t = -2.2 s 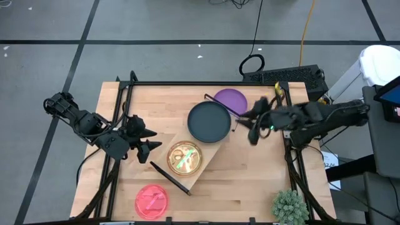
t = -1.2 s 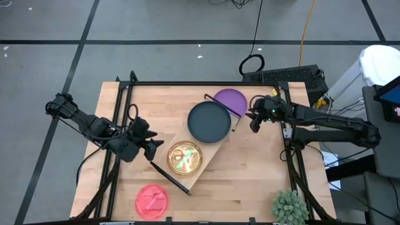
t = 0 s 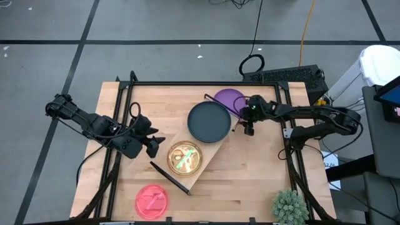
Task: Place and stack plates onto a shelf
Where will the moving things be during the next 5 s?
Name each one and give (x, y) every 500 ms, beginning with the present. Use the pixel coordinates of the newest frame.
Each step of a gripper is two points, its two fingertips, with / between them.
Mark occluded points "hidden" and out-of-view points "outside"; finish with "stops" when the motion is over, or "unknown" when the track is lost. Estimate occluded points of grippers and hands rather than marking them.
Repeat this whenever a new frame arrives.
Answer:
purple plate: (230, 103) (230, 103) (231, 104) (234, 102) (243, 93) (254, 80) (247, 80) (236, 86) (226, 96) (215, 106) (209, 112)
robot's left gripper: (159, 131)/(165, 138) (159, 130)/(165, 139) (159, 130)/(165, 139) (159, 130)/(165, 139) (159, 130)/(165, 139) (160, 127)/(166, 136) (160, 128)/(166, 137) (159, 135)/(164, 144) (156, 143)/(161, 153) (149, 159)/(152, 169) (146, 165)/(148, 176)
robot's right gripper: (236, 122)/(236, 117) (236, 124)/(236, 118) (236, 125)/(236, 118) (237, 119)/(237, 119) (240, 109)/(240, 109) (248, 99)/(248, 99) (246, 91)/(246, 91) (234, 103)/(234, 103) (228, 115)/(228, 115) (214, 129)/(214, 129) (207, 129)/(207, 128)

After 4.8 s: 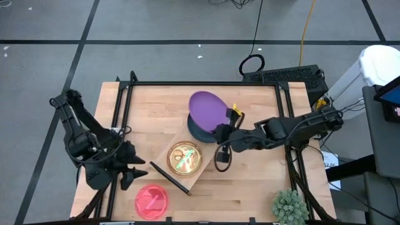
purple plate: (209, 112) (209, 113) (208, 115) (209, 116) (208, 118) stops
robot's left gripper: (146, 163)/(148, 174) (147, 169)/(150, 180) (148, 170)/(151, 181) (148, 170)/(151, 181) (148, 170)/(151, 181) (144, 175)/(146, 187) (140, 199)/(137, 213) (142, 209)/(137, 222) (147, 213)/(140, 224) (147, 211)/(143, 217) (146, 213)/(144, 215)
robot's right gripper: (208, 132)/(208, 132) (207, 127)/(207, 127) (206, 132)/(206, 131) (207, 133)/(207, 133) (206, 134)/(207, 130) (207, 137)/(208, 132) (211, 143)/(213, 138) (215, 152)/(216, 147) stops

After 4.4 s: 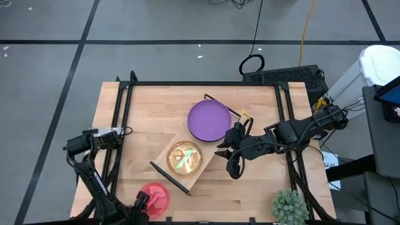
translucent pink plate: (153, 200) (154, 199) (155, 199) (155, 202) (155, 205) (156, 208) (159, 209) (170, 195) (182, 170) (184, 157) (183, 160)
robot's left gripper: (147, 210)/(143, 218) (146, 213)/(144, 216) (145, 215)/(145, 215) (144, 220)/(144, 221) (144, 219)/(144, 219) (141, 222)/(141, 222) outside (155, 212)/(155, 212) (170, 180)/(170, 180) (176, 172)/(176, 172) (175, 174)/(175, 174)
robot's right gripper: (215, 152)/(216, 147) (215, 151)/(216, 146) (215, 151)/(216, 146) (215, 151)/(216, 146) (215, 151)/(216, 146) (215, 151)/(216, 146) (217, 152)/(218, 146) (218, 152)/(219, 147) (223, 151)/(224, 146) (233, 138)/(234, 133) (235, 137)/(236, 133)

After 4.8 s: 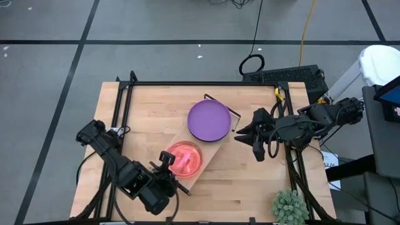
robot's left gripper: (175, 175)/(175, 175) (177, 173)/(177, 173) (178, 173)/(178, 173) (181, 171)/(180, 177) (191, 164)/(191, 169) (185, 140)/(185, 140) (179, 114)/(179, 114) (163, 104)/(163, 104) (155, 113)/(155, 113) (154, 117)/(154, 118) (156, 118)/(156, 118)
robot's right gripper: (235, 137)/(236, 133) (235, 138)/(236, 133) (235, 138)/(236, 133) (235, 138)/(236, 133) (235, 138)/(236, 133) (235, 138)/(236, 132) (234, 130)/(234, 129) (233, 124)/(233, 124) stops

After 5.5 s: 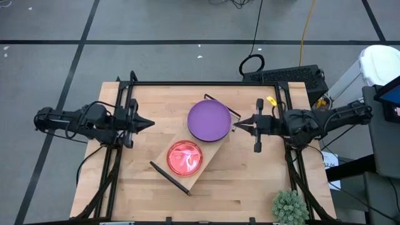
robot's left gripper: (155, 123)/(155, 123) (157, 128)/(157, 128) (160, 132)/(160, 132) (161, 134)/(161, 134) (157, 133)/(157, 133) stops
robot's right gripper: (233, 123)/(233, 123) (243, 128)/(243, 128) (246, 135)/(246, 135) (247, 139)/(247, 139) (248, 140)/(248, 140) (248, 139)/(248, 139) (250, 138)/(250, 138) (252, 142)/(252, 142) (251, 140)/(251, 140) stops

